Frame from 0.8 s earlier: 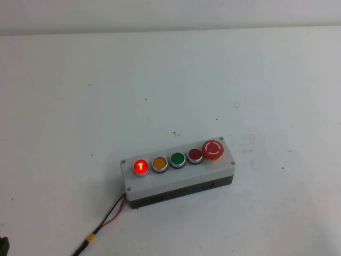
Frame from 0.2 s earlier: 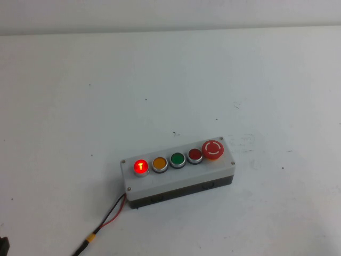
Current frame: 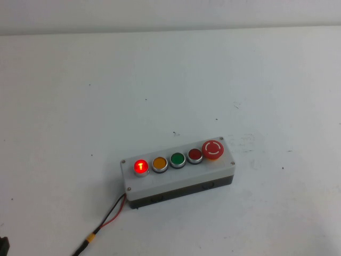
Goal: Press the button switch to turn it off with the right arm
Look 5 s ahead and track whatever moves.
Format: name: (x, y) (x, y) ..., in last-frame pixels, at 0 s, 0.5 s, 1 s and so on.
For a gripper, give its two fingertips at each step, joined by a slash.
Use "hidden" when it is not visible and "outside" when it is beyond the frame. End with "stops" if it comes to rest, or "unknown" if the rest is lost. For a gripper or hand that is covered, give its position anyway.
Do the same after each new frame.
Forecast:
robot's right gripper: outside outside outside outside (273, 168)/(273, 168) (154, 162)/(154, 162) (139, 159)/(139, 159) (139, 162)/(139, 162) (136, 157)/(136, 157) (162, 123)/(162, 123) (280, 173)/(280, 173)

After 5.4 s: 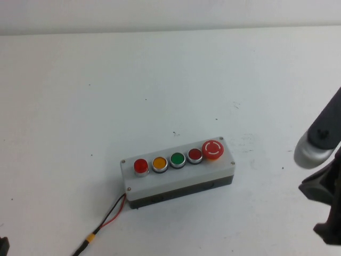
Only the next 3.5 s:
robot's right gripper: (307, 187)/(307, 187) outside outside outside stops

